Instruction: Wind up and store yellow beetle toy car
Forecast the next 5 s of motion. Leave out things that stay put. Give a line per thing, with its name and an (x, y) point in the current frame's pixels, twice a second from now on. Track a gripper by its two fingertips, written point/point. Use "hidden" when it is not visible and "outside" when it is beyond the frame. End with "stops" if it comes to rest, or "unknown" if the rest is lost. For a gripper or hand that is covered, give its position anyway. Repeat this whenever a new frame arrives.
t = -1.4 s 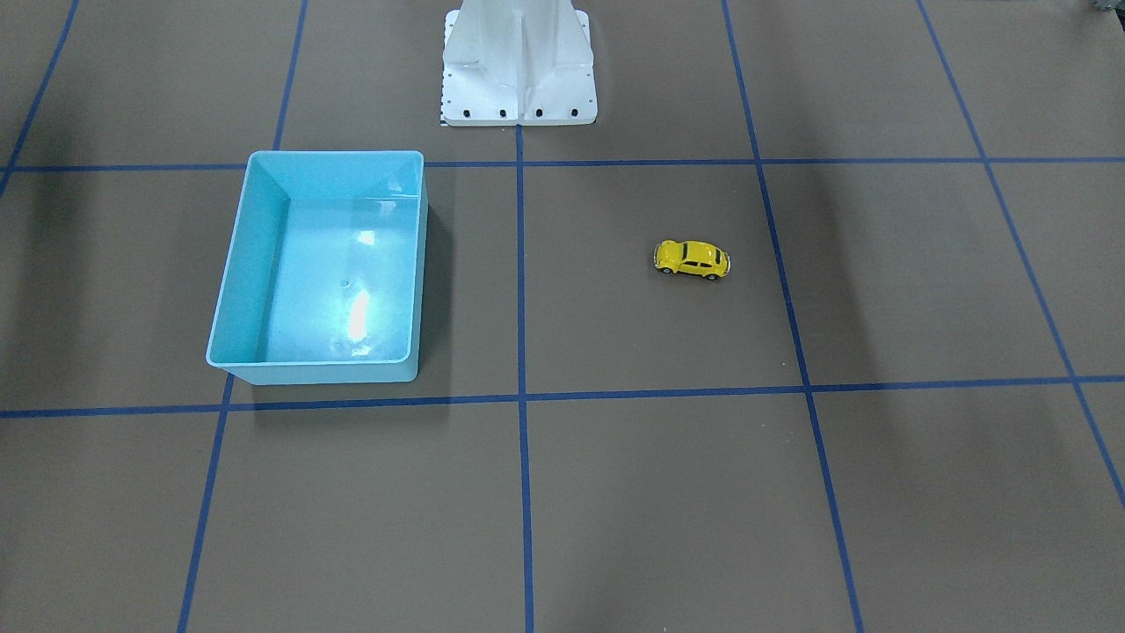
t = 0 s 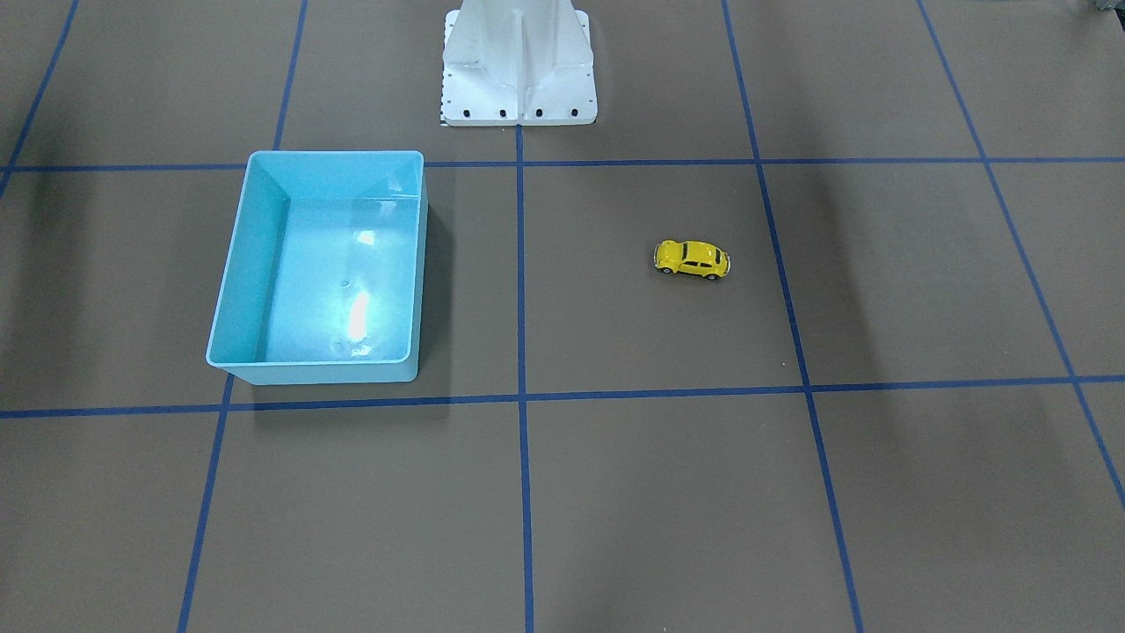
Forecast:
robot's left gripper: outside outside/(1076, 245) (947, 323)/(883, 282) (793, 316)/(744, 271) (700, 267)/(677, 218) (663, 243)/(660, 195) (663, 245)/(662, 198) (666, 269)/(664, 222) (668, 275)/(666, 228) stops

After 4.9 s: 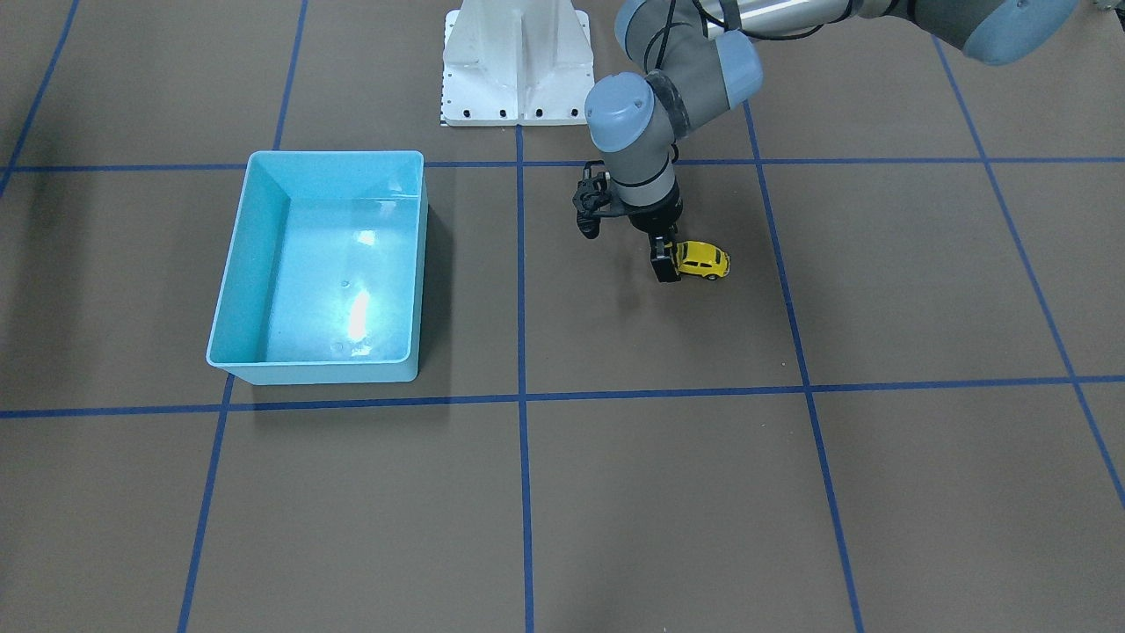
yellow beetle toy car: (693, 260) (706, 264) (720, 267) (734, 271) (750, 278) (766, 286) (775, 293) (774, 300) (774, 307) stops
robot's left gripper: (671, 278)/(669, 233) (669, 277)/(667, 242) (670, 273)/(668, 248) (705, 286)/(699, 259) (731, 291)/(723, 263) (747, 298)/(741, 270) (755, 306)/(749, 278) (755, 318)/(749, 289) stops

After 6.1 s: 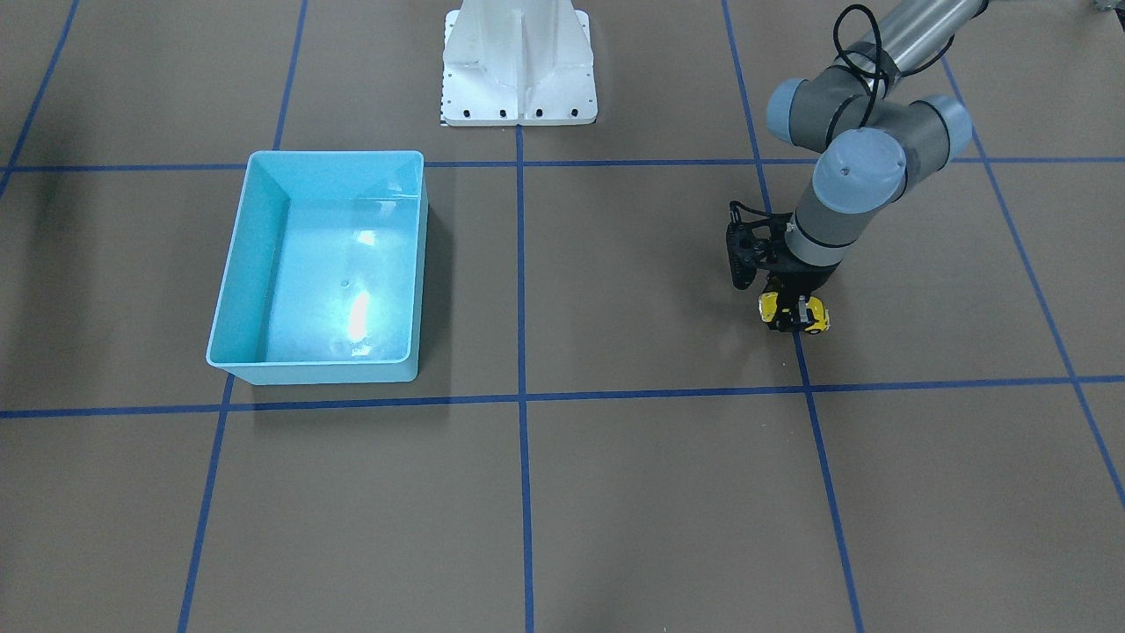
yellow beetle toy car: (795, 311) (809, 311) (821, 310) (833, 309) (843, 308) (854, 307) (864, 305) (875, 303) (887, 301) (895, 301) (904, 301)
robot's left gripper: (771, 325)/(766, 297) (785, 325)/(780, 297) (797, 322)/(792, 294) (809, 321)/(804, 293) (819, 322)/(814, 294) (828, 321)/(822, 293) (837, 320)/(831, 292) (850, 317)/(844, 289) (861, 315)/(855, 288) (868, 317)/(862, 290) (879, 315)/(873, 288)

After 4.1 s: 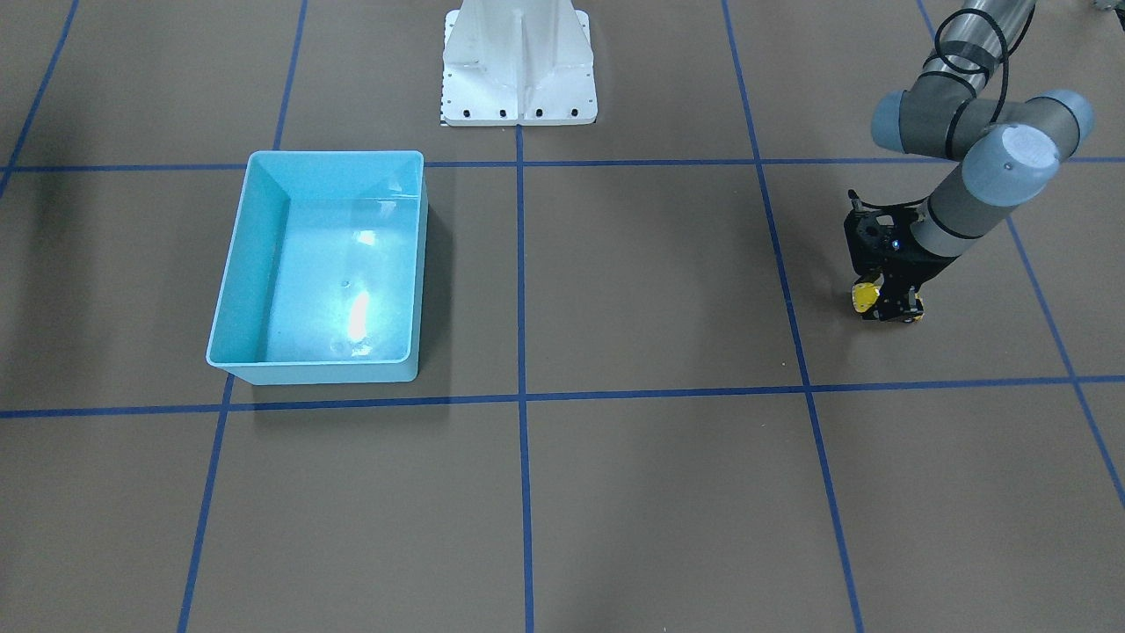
yellow beetle toy car: (888, 301) (896, 301) (904, 301) (900, 300) (882, 300) (864, 299) (711, 285) (620, 277) (541, 270) (489, 265) (489, 265)
robot's left gripper: (862, 315)/(856, 288) (870, 317)/(864, 290) (879, 315)/(874, 288) (881, 315)/(875, 288) (883, 317)/(877, 288) (891, 325)/(879, 276) (892, 326)/(880, 276) (934, 334)/(913, 283) (1037, 314)/(976, 276) outside/(1055, 266) outside/(1123, 226)
robot's right gripper: outside outside outside outside outside outside outside outside outside (45, 265)/outside (352, 186)/(278, 220)

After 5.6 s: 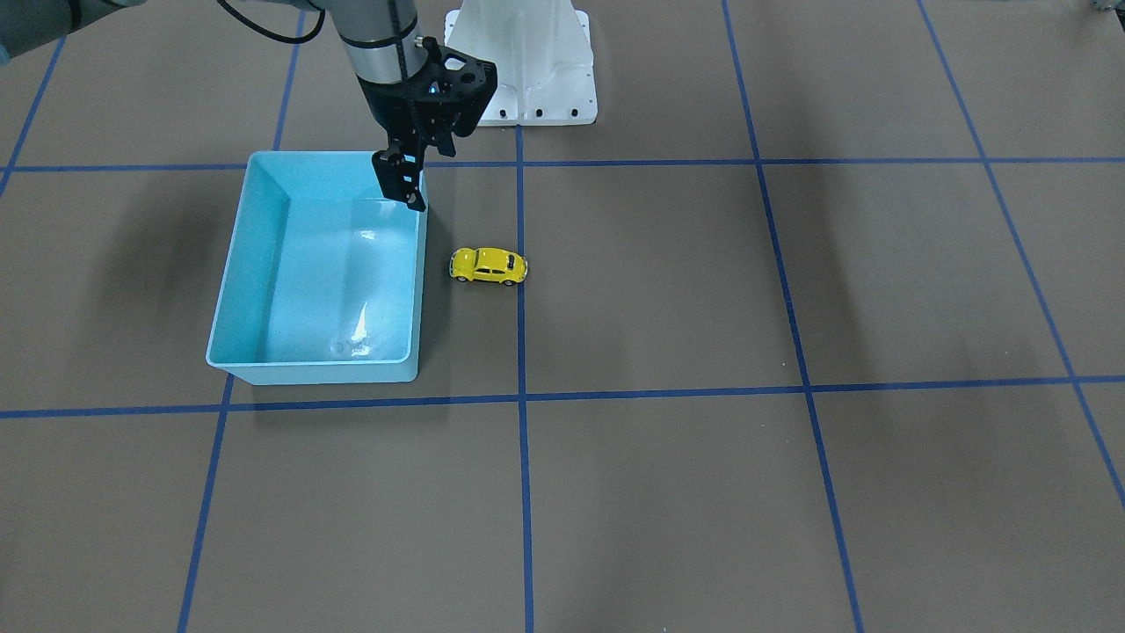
yellow beetle toy car: (489, 265) (489, 265) (489, 265) (489, 265) (489, 265) (502, 260) (519, 253) (486, 248) (332, 248) (326, 260) (336, 274)
robot's right gripper: (451, 155)/(425, 205) (475, 202)/(466, 252) (481, 214)/(474, 262) (496, 225)/(488, 271) (501, 237)/(493, 281) (505, 247)/(501, 271) (561, 226)/(557, 252) (459, 232)/(454, 264) (340, 225)/(337, 255) (353, 262)/(353, 290) (358, 263)/(357, 290)

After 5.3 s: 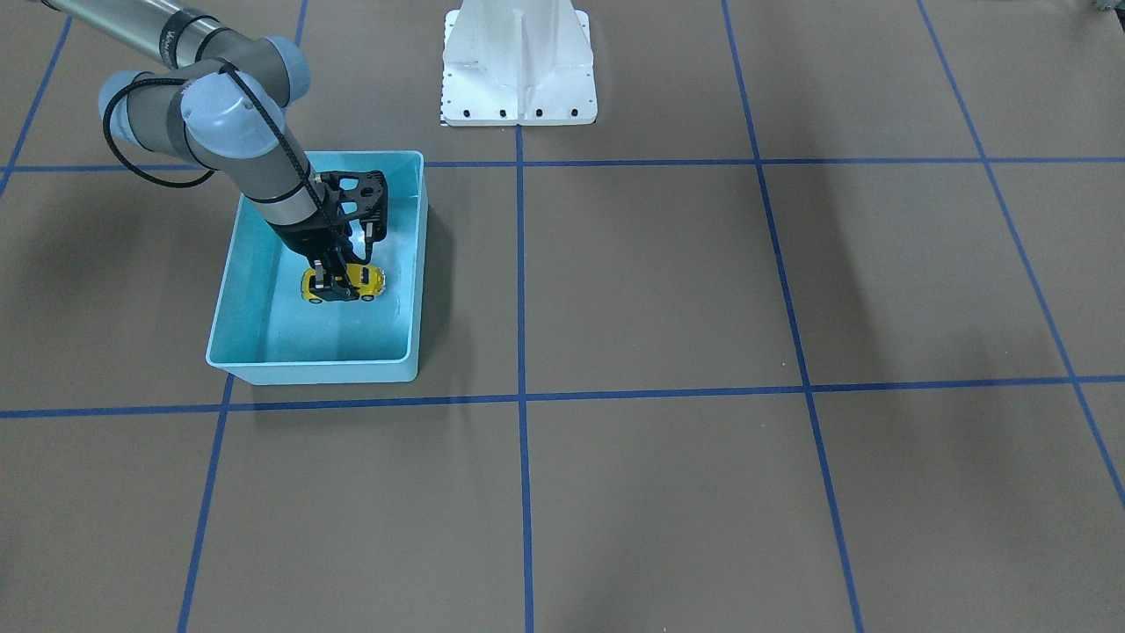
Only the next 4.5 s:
robot's right gripper: (361, 255)/(358, 292) (362, 232)/(350, 288) (219, 238)/(152, 300) outside outside outside outside stops

